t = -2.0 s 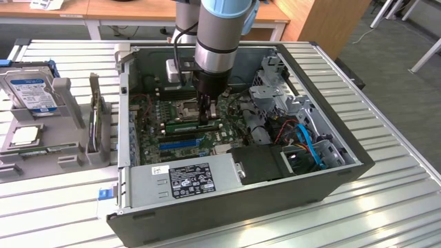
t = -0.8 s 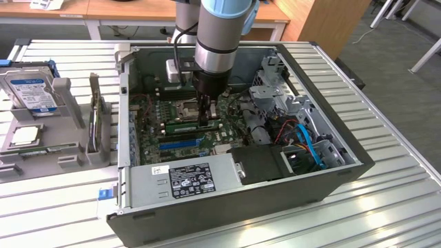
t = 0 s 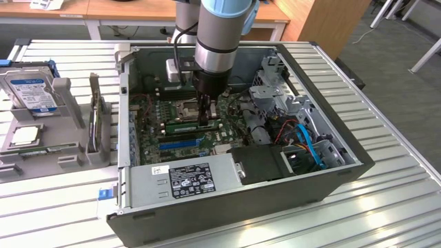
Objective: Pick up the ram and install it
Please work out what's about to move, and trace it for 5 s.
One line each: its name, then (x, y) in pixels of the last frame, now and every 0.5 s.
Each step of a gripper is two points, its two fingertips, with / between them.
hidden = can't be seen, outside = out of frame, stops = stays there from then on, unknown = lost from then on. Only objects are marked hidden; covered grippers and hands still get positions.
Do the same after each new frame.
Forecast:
black robot gripper: (203, 126)/(203, 122) (204, 124)/(203, 120) (204, 123)/(204, 119) (205, 121)/(204, 117) (205, 119)/(204, 115) (205, 117)/(205, 113) (205, 115)/(205, 111) (206, 114)/(205, 110) (207, 112)/(206, 108) (207, 110)/(207, 106) (208, 108)/(207, 104)

